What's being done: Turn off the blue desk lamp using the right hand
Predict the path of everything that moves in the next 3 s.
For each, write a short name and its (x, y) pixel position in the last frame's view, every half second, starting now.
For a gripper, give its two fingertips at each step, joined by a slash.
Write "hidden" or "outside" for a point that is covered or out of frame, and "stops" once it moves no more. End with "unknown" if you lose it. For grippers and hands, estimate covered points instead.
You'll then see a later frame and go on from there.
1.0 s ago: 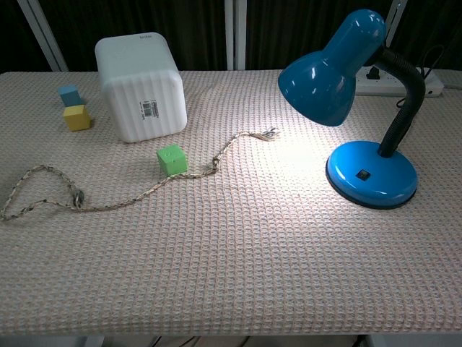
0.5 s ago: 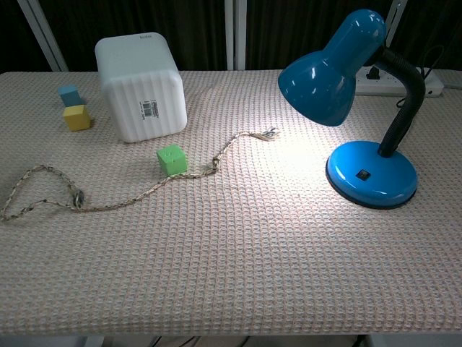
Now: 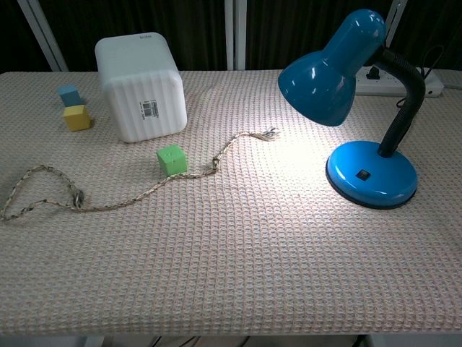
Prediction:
right gripper: outside (443, 148)/(443, 146) (389, 164)/(390, 162) (362, 173)/(363, 171) (357, 175)/(358, 173) (370, 167)/(370, 165) outside

